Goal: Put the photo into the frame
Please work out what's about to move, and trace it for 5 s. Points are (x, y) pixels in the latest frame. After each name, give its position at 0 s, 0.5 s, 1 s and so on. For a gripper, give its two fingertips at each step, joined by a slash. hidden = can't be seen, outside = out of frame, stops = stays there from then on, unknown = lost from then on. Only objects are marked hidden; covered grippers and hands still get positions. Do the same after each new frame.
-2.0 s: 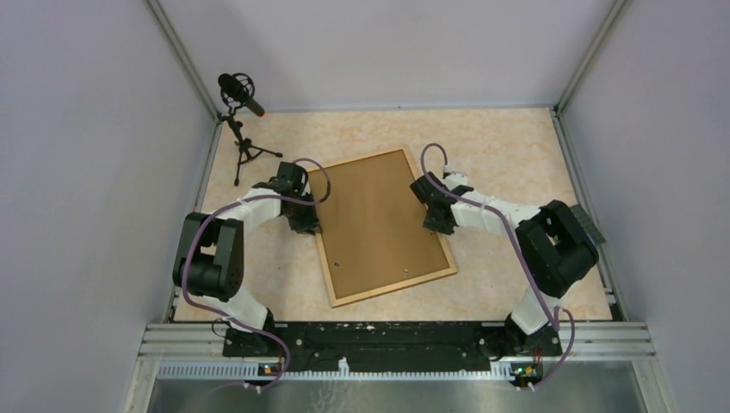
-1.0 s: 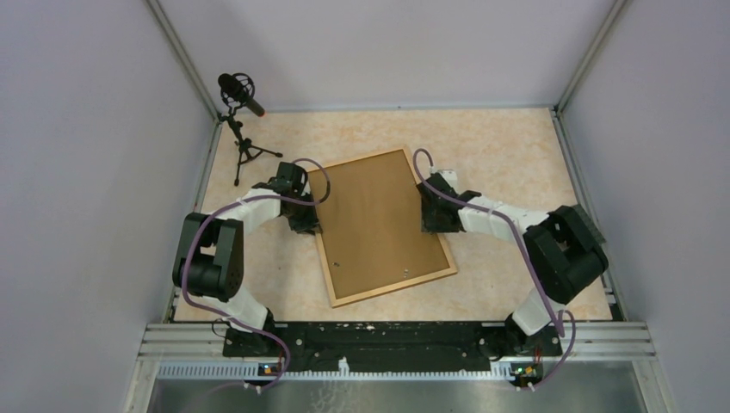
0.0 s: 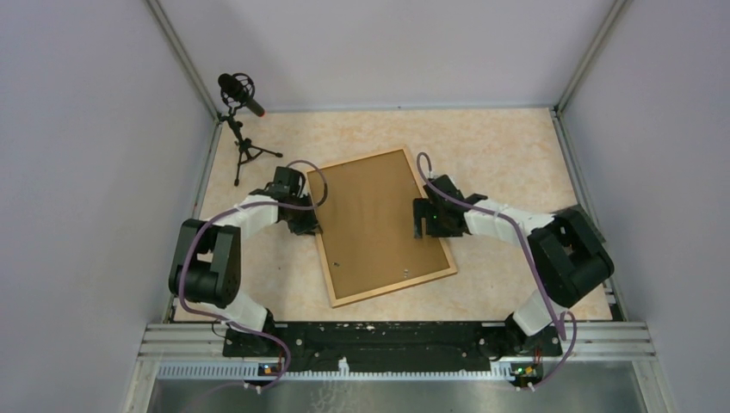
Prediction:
wooden picture frame: (375, 222) (372, 217) (381, 224) (386, 227) (384, 226) (374, 228) (372, 240) stops
robot's left gripper: (318, 233)/(322, 232) (325, 242)/(327, 241) (353, 278)/(369, 274) (329, 201)/(359, 201) (312, 195)/(341, 192) (300, 202)/(330, 198) (274, 231)/(300, 221) (293, 234)/(301, 231) stops
robot's right gripper: (417, 235)/(442, 234) (408, 212)/(434, 207) (397, 189)/(425, 183) (438, 224)/(468, 224) (452, 245)/(466, 250) (453, 230)/(454, 230) (447, 228)/(456, 227) (443, 236)/(462, 234) (440, 233)/(454, 231) (446, 229)/(451, 229) (447, 228)/(452, 228)

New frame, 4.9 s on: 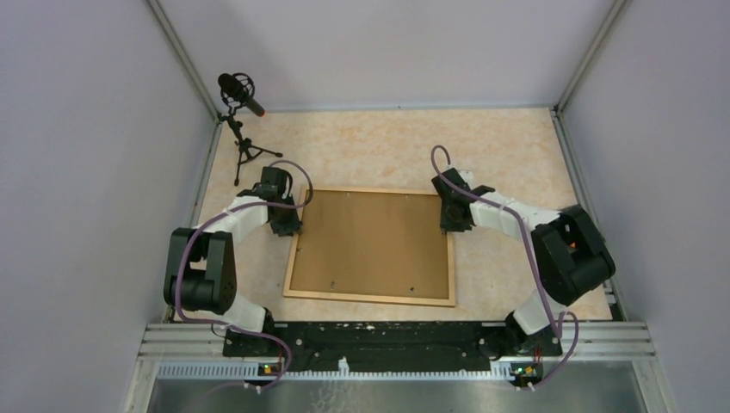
wooden picture frame: (373, 244) (373, 244) (380, 236) (387, 233) (391, 237) (391, 237) (391, 237) (391, 237) (384, 246) stops
robot's left gripper: (295, 233)/(299, 232) (295, 233)/(299, 232) (301, 235)/(304, 233) (316, 259)/(319, 257) (307, 259)/(325, 250) (327, 220)/(352, 215) (338, 200)/(363, 198) (329, 208)/(354, 205) (321, 230)/(346, 226) (315, 239)/(341, 234) (315, 239)/(341, 235)
robot's right gripper: (449, 228)/(450, 229) (422, 236)/(450, 236) (421, 214)/(449, 216) (417, 190)/(444, 190) (428, 180)/(460, 181) (444, 236)/(474, 247) (450, 232)/(475, 245) (452, 251)/(478, 264) (443, 233)/(470, 241) (441, 238)/(463, 239) (446, 236)/(458, 237)

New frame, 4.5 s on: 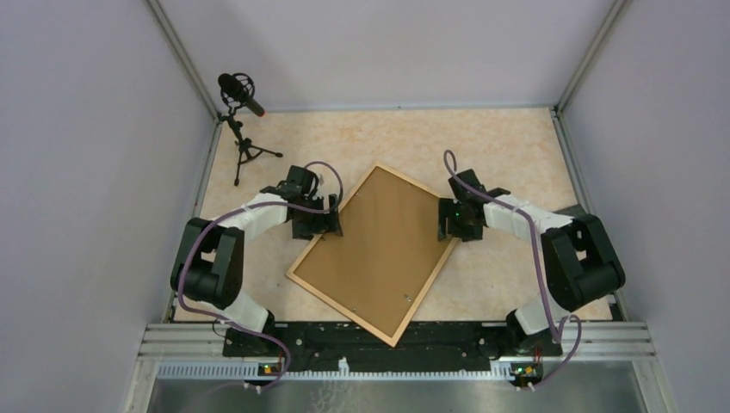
robot's left gripper: (315, 239)/(341, 234) (315, 239)/(341, 235) (315, 239)/(341, 235) (314, 239)/(340, 234) (317, 240)/(342, 235) (328, 262)/(351, 252) (328, 255)/(347, 247) (324, 249)/(339, 242) stops
robot's right gripper: (441, 238)/(462, 239) (446, 236)/(457, 237) (442, 233)/(456, 235) (447, 231)/(450, 232) (445, 225)/(446, 226) (424, 194)/(443, 194) (440, 241)/(458, 240) (433, 226)/(442, 226) (444, 230)/(461, 228) (441, 245)/(456, 243) (438, 243)/(450, 241)

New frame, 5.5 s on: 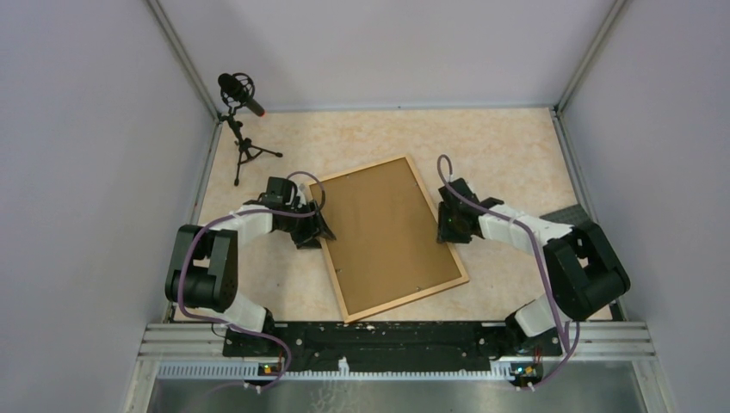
wooden picture frame: (382, 233) (382, 233) (382, 233) (387, 230) (390, 227) (390, 227) (390, 227) (390, 227) (398, 220) (404, 206) (400, 205)
robot's left gripper: (322, 246)/(335, 238) (323, 246)/(335, 238) (323, 246)/(336, 238) (324, 245)/(336, 238) (330, 247)/(346, 236) (305, 225)/(328, 217) (257, 211)/(285, 199) (252, 216)/(281, 204) (248, 216)/(278, 202) (308, 221)/(331, 208) (349, 231)/(360, 222)
robot's right gripper: (441, 239)/(451, 240) (445, 237)/(452, 239) (445, 238)/(455, 240) (449, 240)/(450, 240) (440, 210)/(468, 209) (368, 257)/(395, 258) (340, 277)/(348, 277) (336, 275)/(345, 275) (342, 266)/(343, 266) (358, 245)/(359, 245) (357, 245)/(357, 245)

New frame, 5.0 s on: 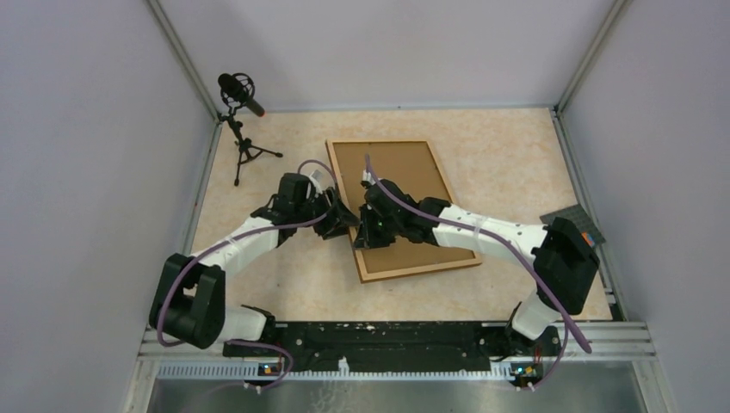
wooden picture frame: (399, 205) (398, 197) (367, 186) (382, 187) (414, 196) (413, 206) (390, 221) (371, 224) (364, 220) (364, 220) (364, 227)
robot's left gripper: (350, 230)/(360, 221) (353, 200)/(358, 197) (340, 154)/(347, 156) (373, 172)/(380, 176) (421, 201)/(427, 207) (427, 218)/(449, 239) (349, 183)/(380, 199) (316, 177)/(350, 190) (288, 178)/(323, 183) stops
robot's right gripper: (357, 244)/(357, 244) (353, 230)/(369, 226) (403, 182)/(437, 178) (438, 161)/(460, 180) (445, 159)/(462, 177) (452, 196)/(455, 200) (434, 214)/(437, 217) (415, 202)/(420, 204) (399, 180)/(419, 178) (425, 227)/(450, 237) (425, 260)/(440, 274)

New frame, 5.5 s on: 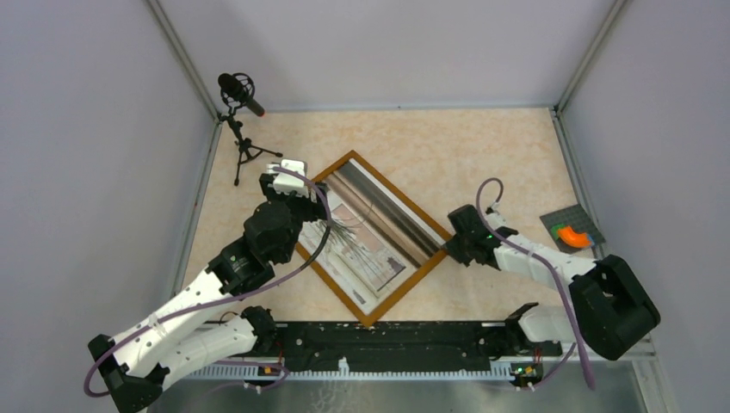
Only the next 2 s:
wooden picture frame: (365, 235) (360, 248) (342, 255) (330, 257) (328, 259)
robot's left gripper: (292, 179)/(325, 184) (292, 180)/(325, 184) (288, 180)/(321, 184) (288, 180)/(321, 184) (273, 134)/(312, 144)
robot's right gripper: (448, 249)/(449, 250) (439, 206)/(441, 206) (400, 204)/(402, 204) (398, 209)/(412, 214) (467, 131)/(507, 129)

